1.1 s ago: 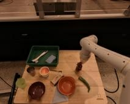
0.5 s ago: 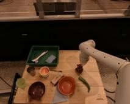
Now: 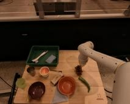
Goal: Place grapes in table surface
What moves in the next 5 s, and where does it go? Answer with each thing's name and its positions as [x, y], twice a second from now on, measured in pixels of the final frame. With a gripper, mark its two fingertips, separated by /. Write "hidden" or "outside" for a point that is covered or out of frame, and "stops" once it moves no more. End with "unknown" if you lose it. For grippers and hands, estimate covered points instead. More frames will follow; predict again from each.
dark purple grape bunch: [79, 70] [79, 71] [79, 71] [79, 71] [81, 73] [82, 74] stops
robot's right gripper: [81, 68]/[81, 67] [82, 68]/[81, 67] [84, 71]/[78, 64] [85, 72]/[77, 63] stops

